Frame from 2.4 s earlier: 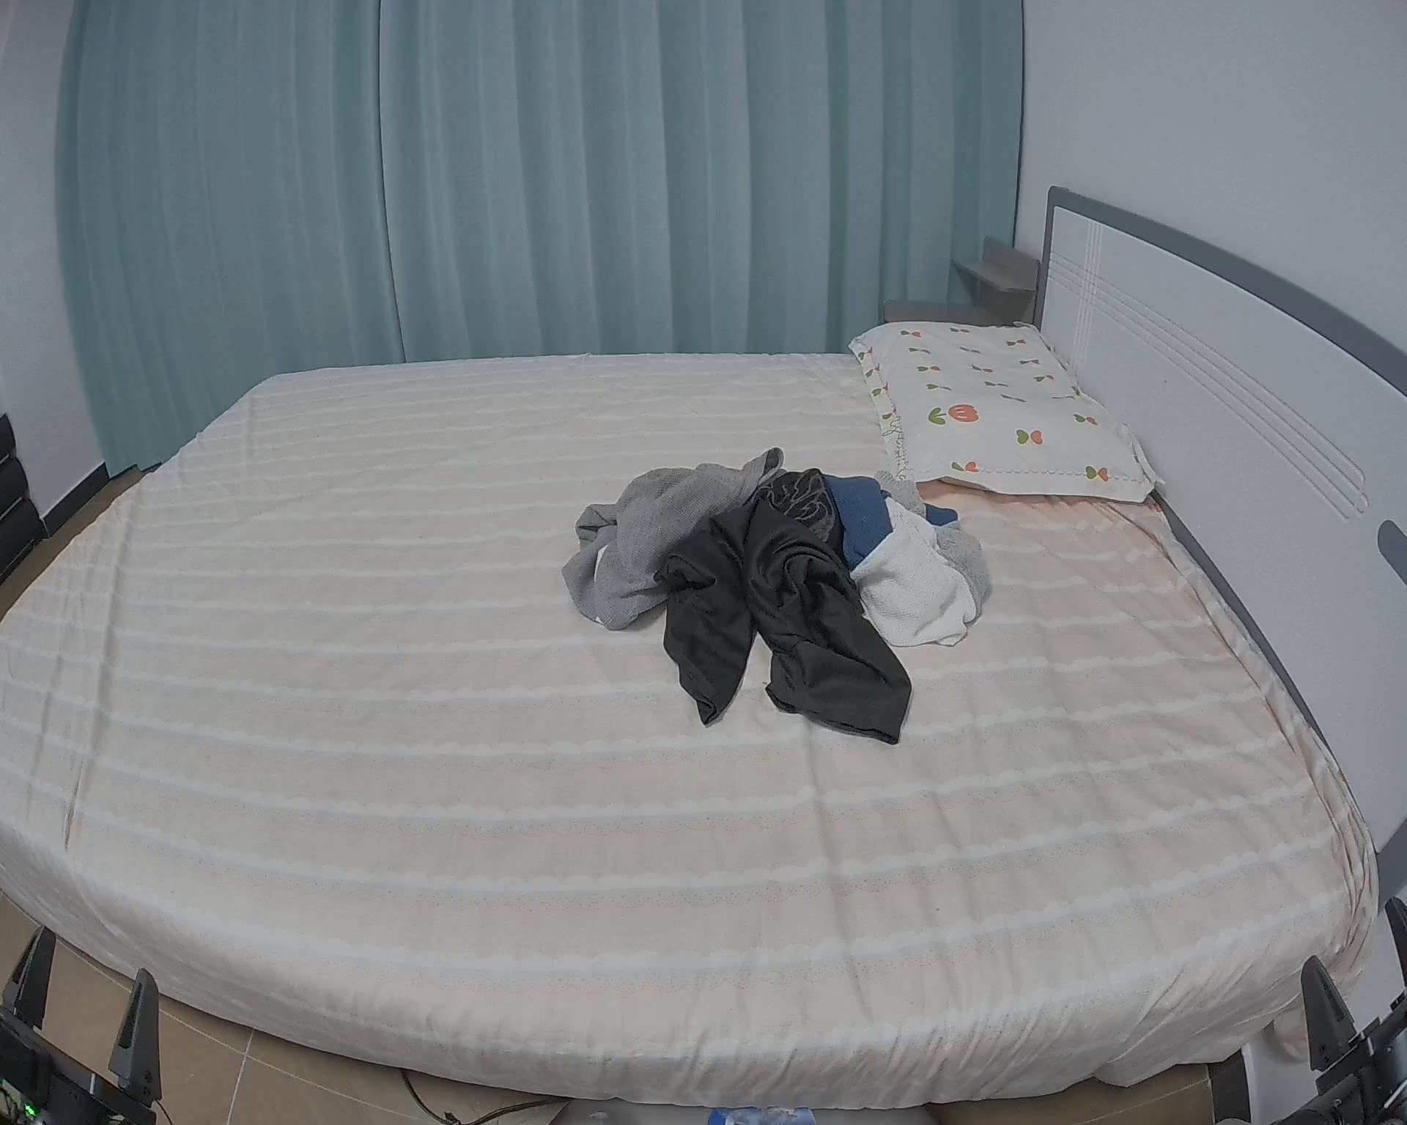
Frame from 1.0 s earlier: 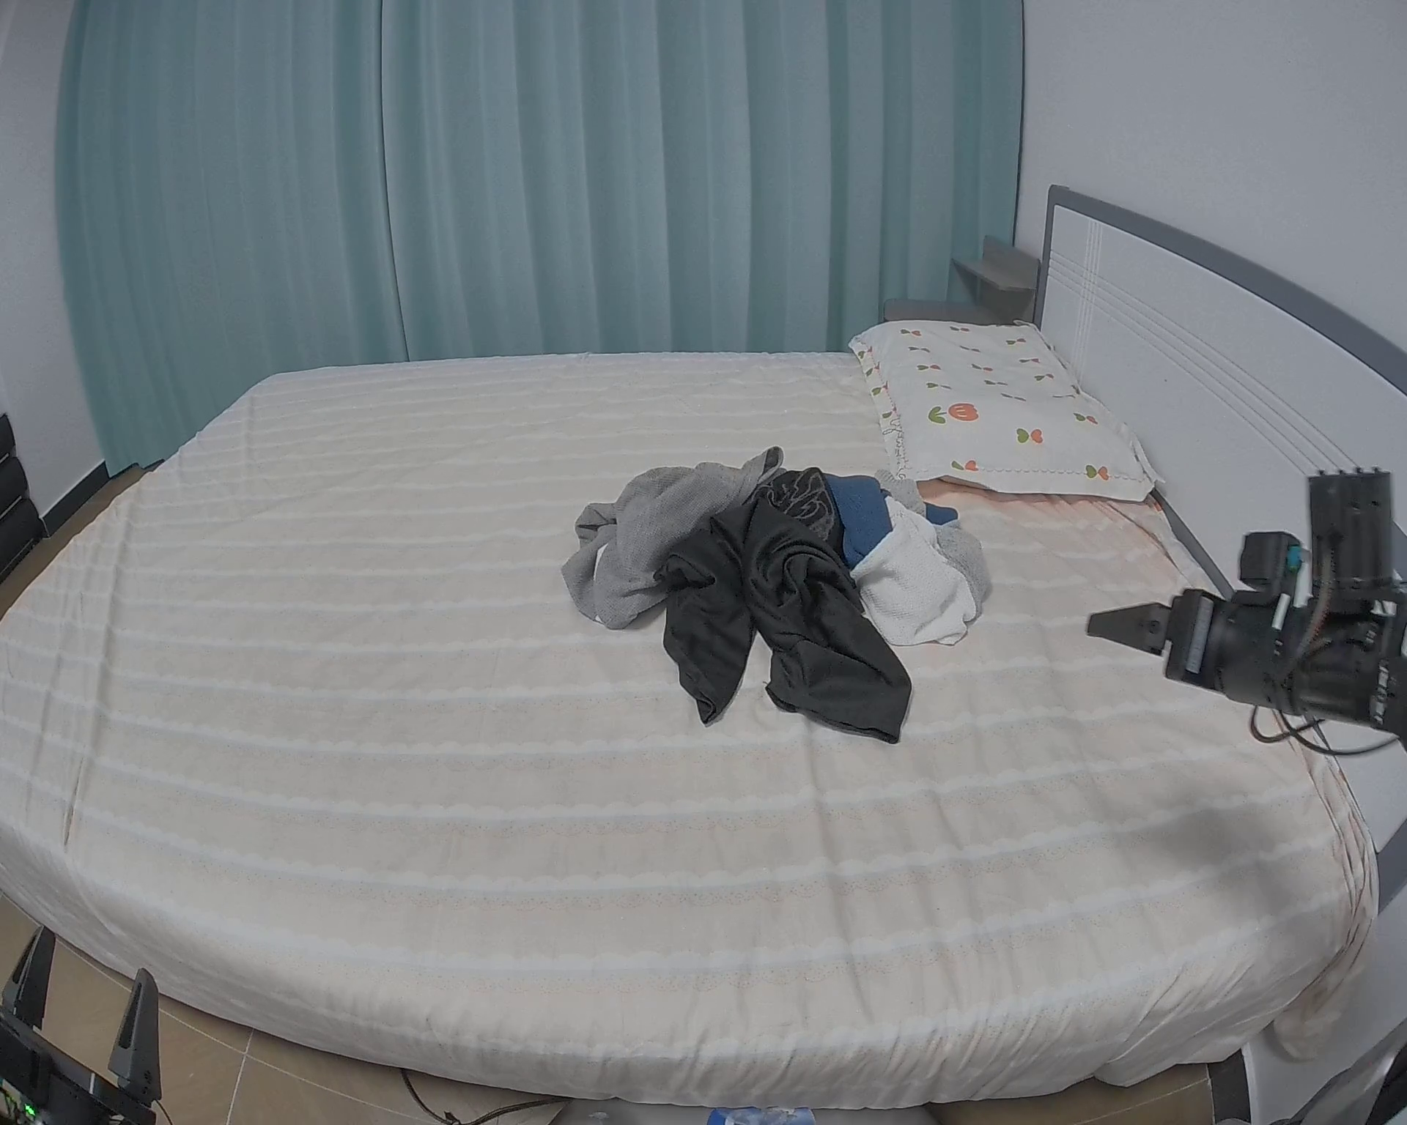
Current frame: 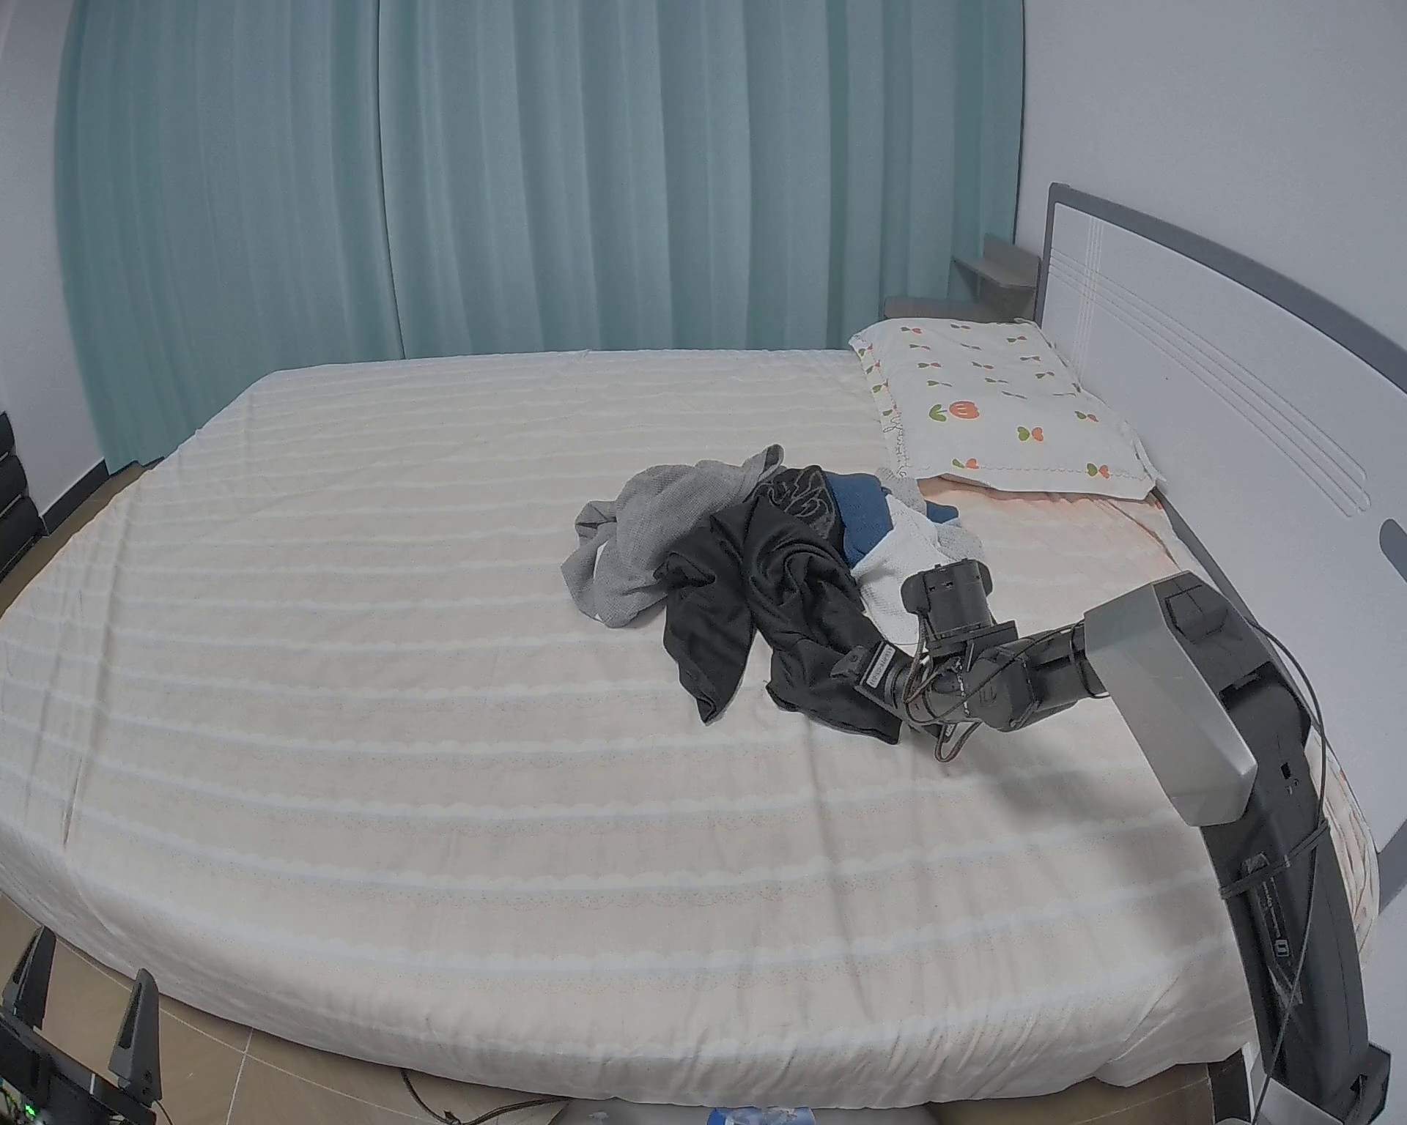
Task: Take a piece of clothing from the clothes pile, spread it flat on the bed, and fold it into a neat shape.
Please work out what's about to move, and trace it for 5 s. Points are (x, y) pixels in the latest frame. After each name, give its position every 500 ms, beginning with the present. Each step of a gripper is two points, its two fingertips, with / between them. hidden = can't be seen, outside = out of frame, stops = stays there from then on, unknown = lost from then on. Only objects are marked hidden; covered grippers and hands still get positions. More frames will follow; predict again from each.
black T-shirt: (778, 613) (774, 613) (785, 624) (836, 650) (872, 654) (882, 634) (884, 628) (886, 626) (889, 615) (886, 597) (884, 580)
robot's left gripper: (55, 933)/(149, 976) (55, 933)/(149, 976) (55, 933)/(149, 976) (55, 933)/(149, 976) (57, 933)/(153, 978) (53, 930)/(151, 978) outside/(55, 882) (143, 773)/(248, 840) (374, 740)/(488, 776) (617, 740)/(721, 761) (689, 715)/(785, 721)
robot's right gripper: (837, 672)/(906, 718) (855, 688)/(862, 693) (881, 717)/(885, 721) (917, 635)/(921, 640) (967, 457)/(969, 464) (981, 424)/(983, 430) (982, 421)/(984, 428) (987, 411)/(989, 418) (996, 388)/(998, 395) (986, 333)/(988, 340) (964, 313)/(966, 321)

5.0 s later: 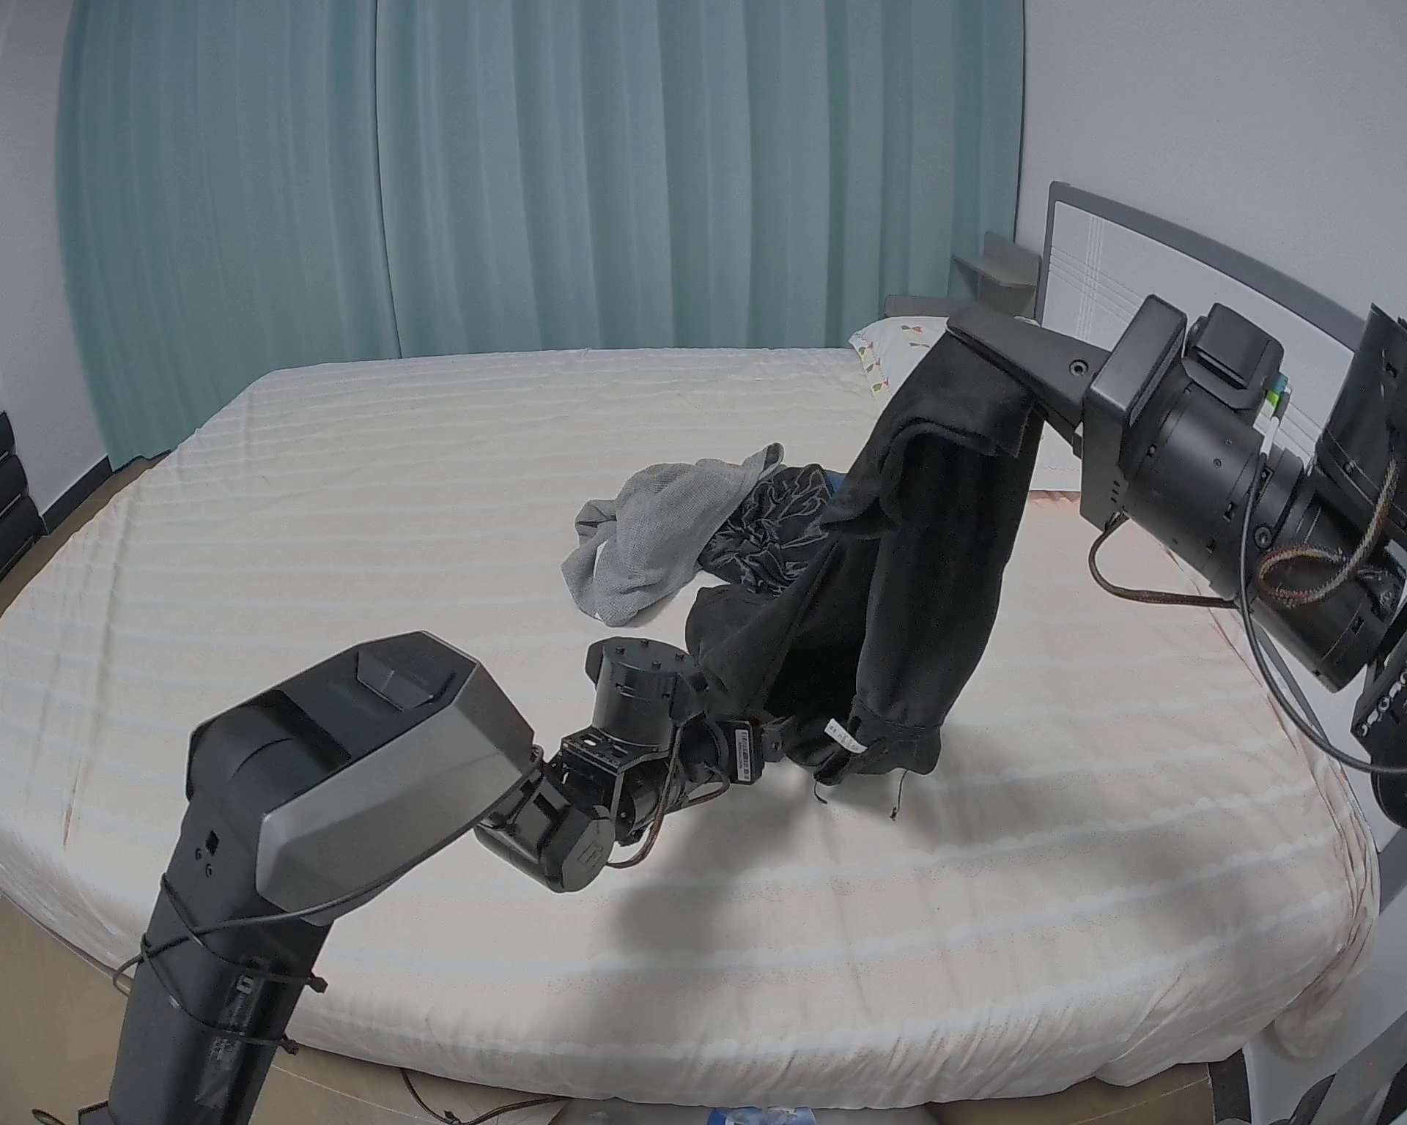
black T-shirt: (884, 580) (897, 600) (897, 611) (862, 571) (832, 683) (815, 727) (803, 727) (803, 731) (812, 737) (821, 740) (829, 733)
robot's left gripper: (689, 715)/(785, 721) (688, 714)/(694, 714) (612, 585)/(618, 583) (542, 470)/(549, 466) (591, 642)/(597, 638) (586, 699)/(592, 695) (565, 715)/(570, 711) (515, 733)/(521, 728) (482, 728)/(487, 724) (477, 729)/(482, 725) (465, 717)/(471, 712)
robot's right gripper: (964, 313)/(966, 321) (1004, 337)/(1006, 344) (1026, 331)/(1029, 337) (1050, 283)/(1053, 289) (985, 579)/(987, 584) (969, 623)/(971, 628) (953, 641)/(956, 646) (926, 614)/(930, 618) (927, 600)/(931, 604) (935, 588)/(939, 592) (962, 565)/(965, 570)

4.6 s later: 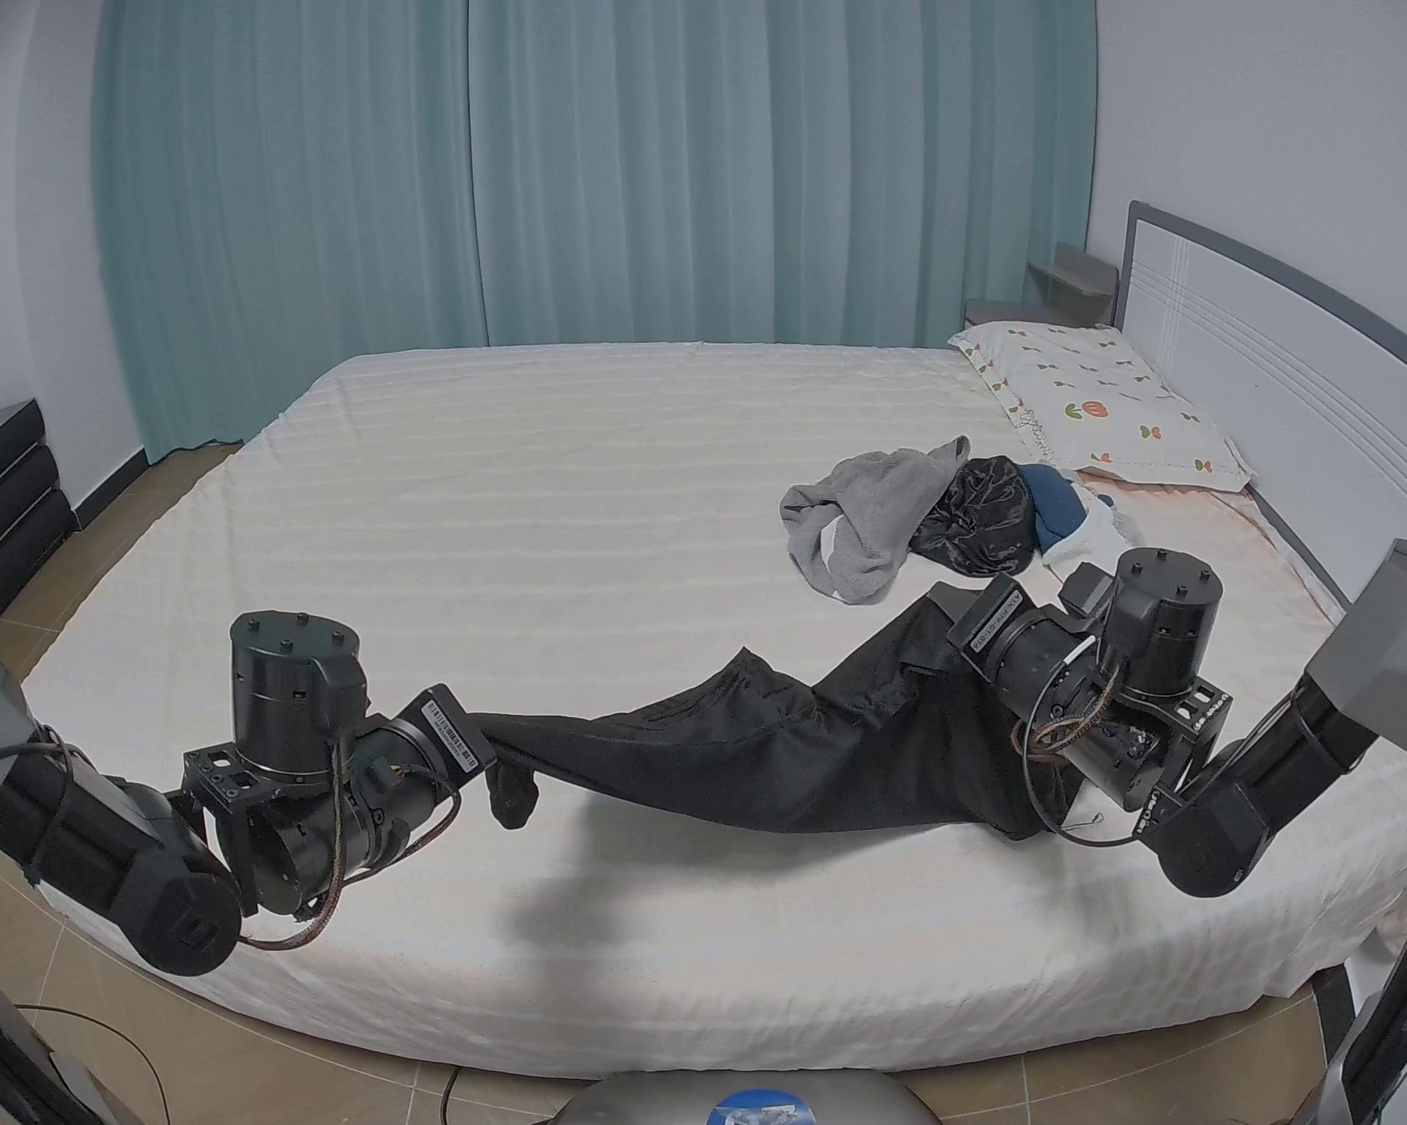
black T-shirt: (822, 740) (831, 732) (822, 736) (818, 724) (814, 712) (795, 651) (774, 645) (756, 743) (739, 815) (739, 820) (741, 827)
robot's left gripper: (474, 733)/(479, 729) (464, 713)/(470, 708) (450, 710)/(456, 705) (476, 755)/(482, 751) (415, 733)/(421, 728) (339, 509)/(344, 501) (438, 458)/(444, 451) (501, 534)/(506, 529) (536, 618)/(544, 610) (468, 700)/(526, 632) (454, 742)/(513, 672)
robot's right gripper: (939, 587)/(943, 591) (966, 560)/(970, 565) (988, 556)/(992, 560) (1031, 578)/(1034, 583) (1141, 515)/(1144, 520) (1240, 244)/(1242, 252) (1089, 277)/(1092, 283) (980, 397)/(984, 401) (930, 540)/(954, 561) (970, 553)/(1023, 610) (987, 579)/(1034, 642)

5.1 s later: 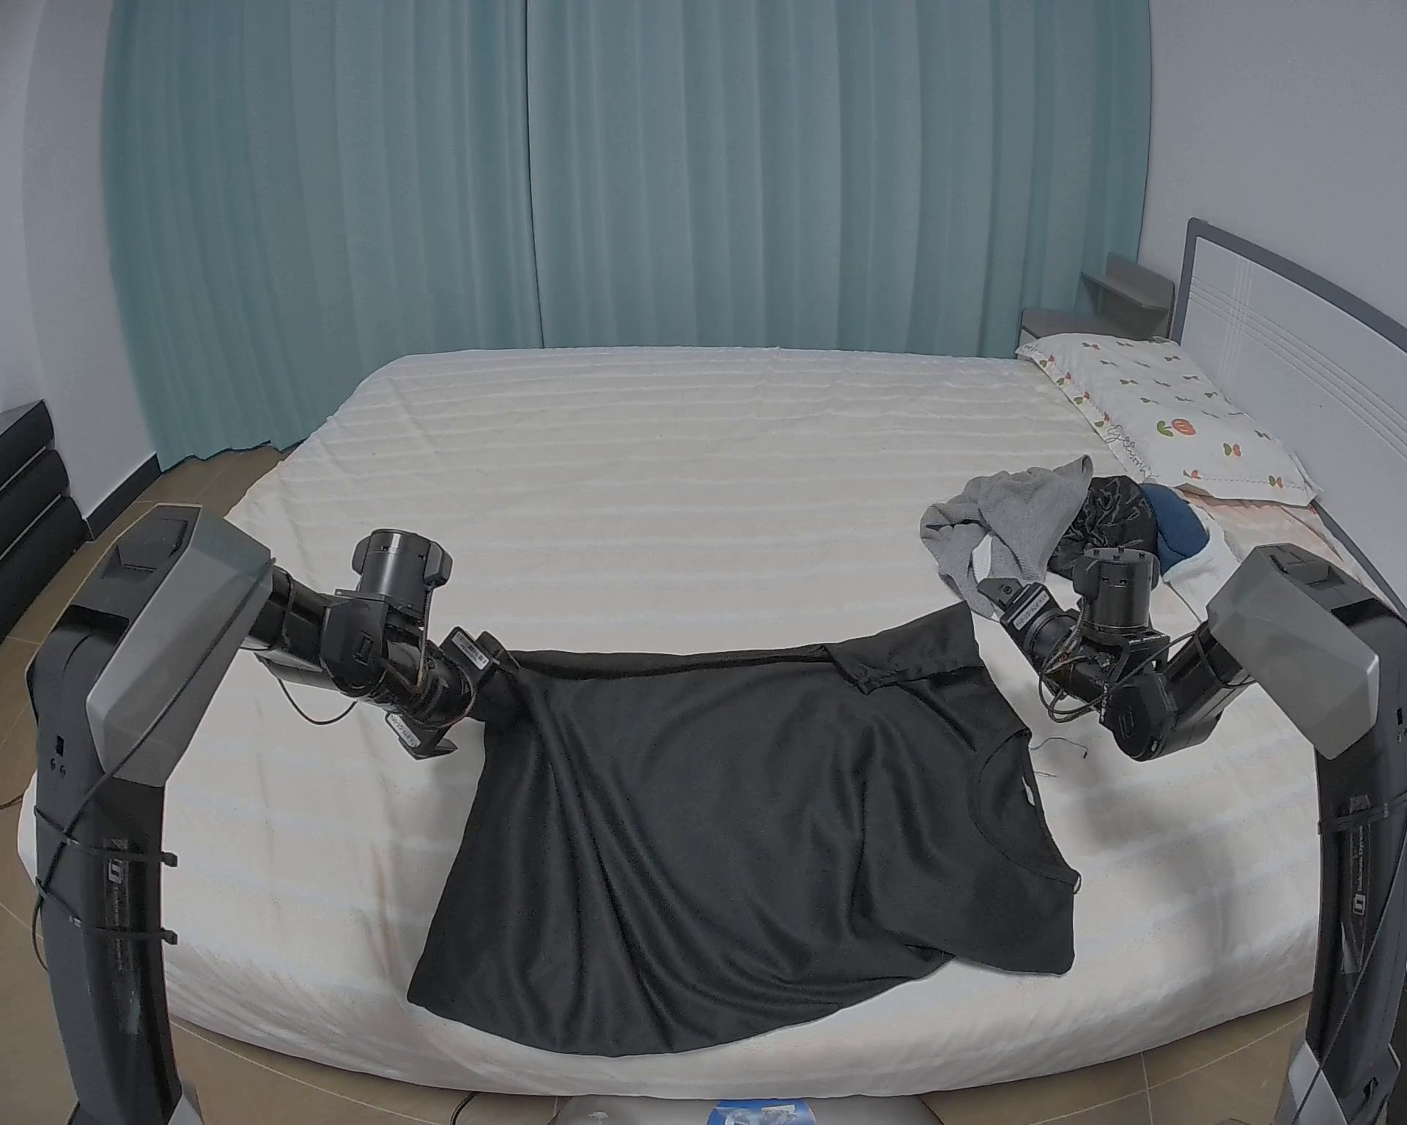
robot's left gripper: (450, 746)/(509, 674) (415, 781)/(459, 694) (418, 794)/(451, 699) (414, 797)/(446, 701) (411, 807)/(443, 712) (410, 808)/(442, 713) (412, 809)/(443, 714) (417, 772)/(448, 677) (453, 741)/(501, 662) (487, 693)/(500, 676) (462, 597)/(465, 593)
robot's right gripper: (983, 586)/(1029, 649) (923, 608)/(974, 673) (873, 603)/(928, 665) (873, 527)/(922, 582) (912, 513)/(961, 564) (946, 601)/(992, 654) (948, 632)/(978, 666) (986, 598)/(989, 601) (979, 599)/(982, 602) (977, 603)/(980, 606) (994, 564)/(997, 567)

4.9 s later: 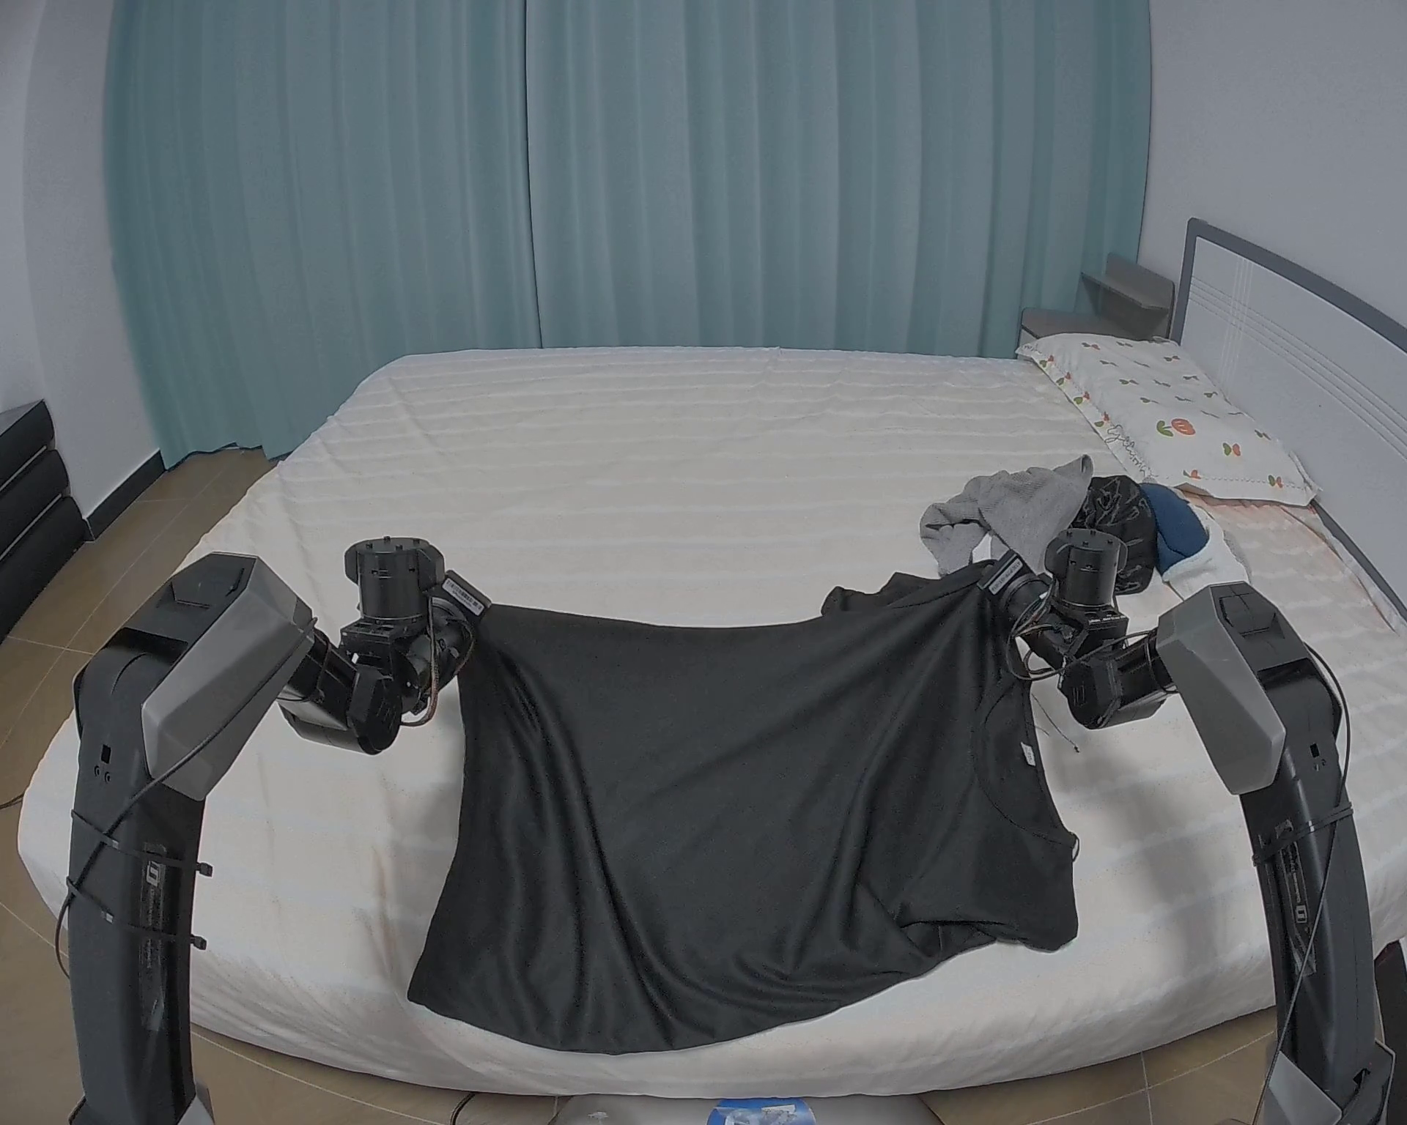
black T-shirt: (741, 802) (741, 795) (741, 806) (742, 791) (742, 776) (743, 760) (743, 754) (743, 753) (743, 750) (741, 741) (741, 724)
robot's left gripper: (465, 613)/(467, 609) (456, 602)/(475, 575) (424, 653)/(471, 585) (400, 722)/(453, 646) (418, 855)/(472, 766) (422, 912)/(476, 823) (425, 931)/(492, 857) (448, 890)/(468, 872) (436, 863)/(440, 859) (422, 841)/(426, 836) (404, 797)/(408, 791)
robot's right gripper: (992, 570)/(995, 573) (992, 562)/(998, 568) (995, 567)/(1042, 623) (1035, 661)/(1083, 727) (1034, 751)/(1074, 824) (1030, 774)/(1070, 845) (1031, 780)/(1070, 850) (1030, 793)/(1071, 861) (1008, 779)/(1048, 840) (1035, 733)/(1037, 736) (1023, 649)/(1026, 653)

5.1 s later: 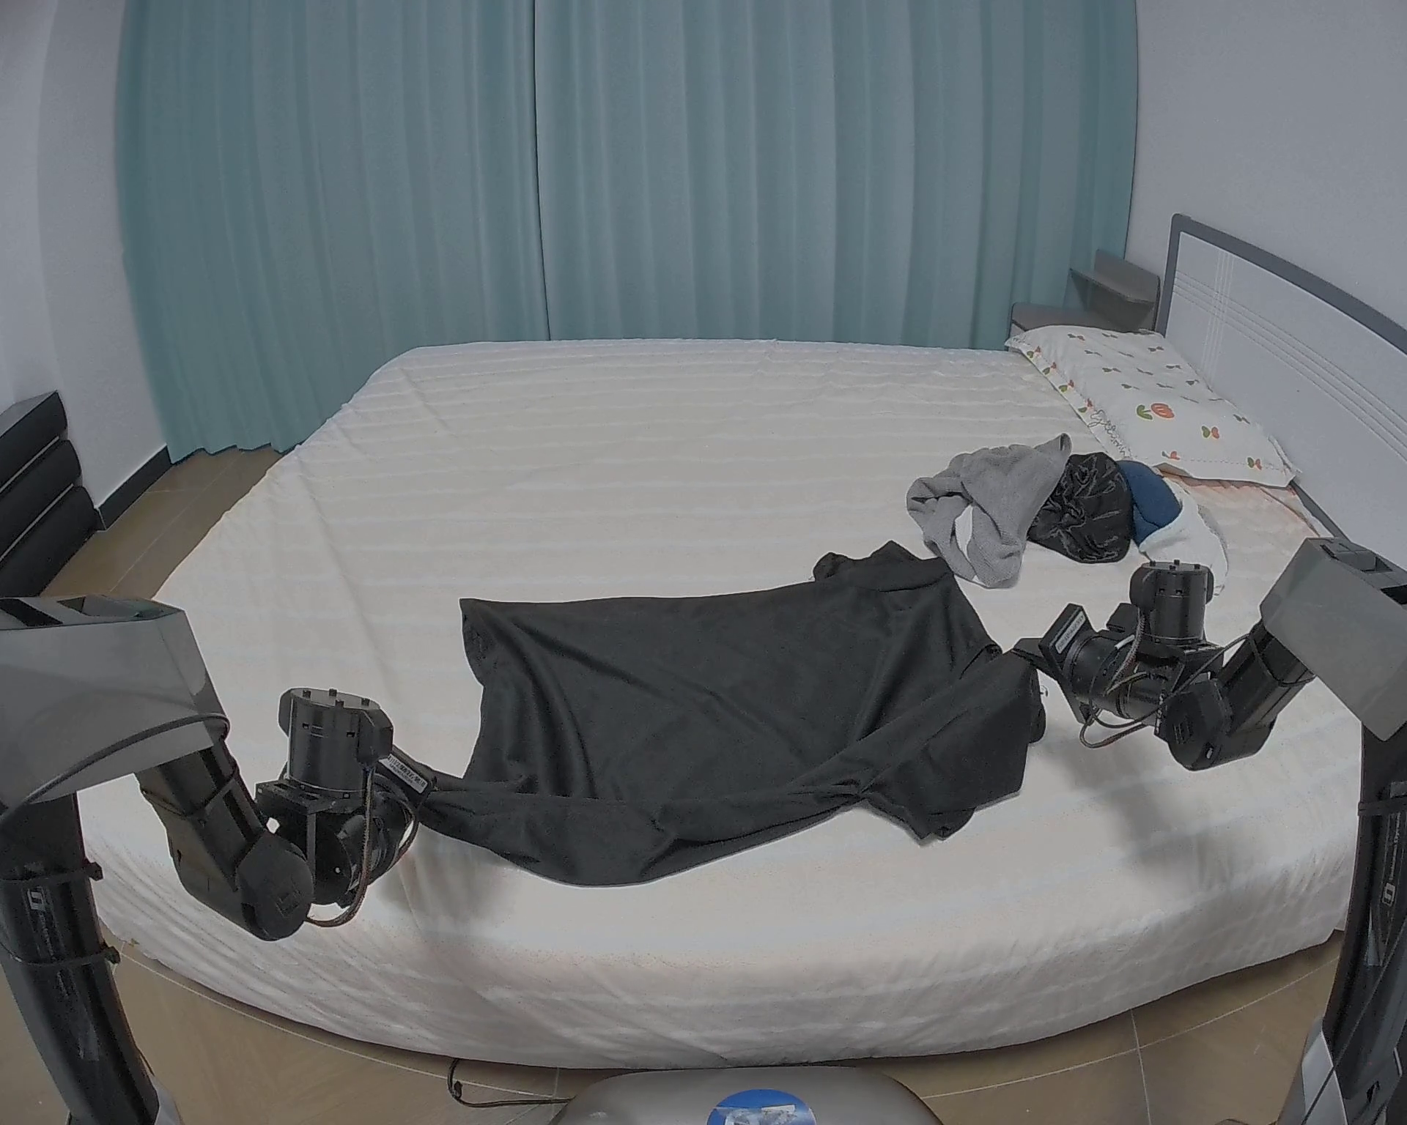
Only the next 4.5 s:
black T-shirt: (741, 721) (736, 716) (736, 716) (736, 716) (736, 716) (736, 717) (736, 718) (739, 722) (751, 741) (761, 756)
robot's left gripper: (404, 796)/(407, 791) (405, 803)/(408, 798) (403, 812)/(407, 807) (403, 823)/(406, 818) (407, 828)/(410, 823) (402, 827)/(405, 822) (402, 827)/(406, 821) (403, 827)/(407, 822) (400, 830)/(404, 825) (406, 867)/(411, 863)
robot's right gripper: (1020, 643)/(1022, 647) (990, 628)/(1005, 651) (1002, 629)/(1046, 690) (972, 740)/(1030, 783) (998, 780)/(1002, 783) (1051, 795)/(1053, 797) (983, 729)/(1036, 773) (982, 769)/(985, 771) (1061, 821)/(1063, 824) (1105, 876)/(1107, 879)

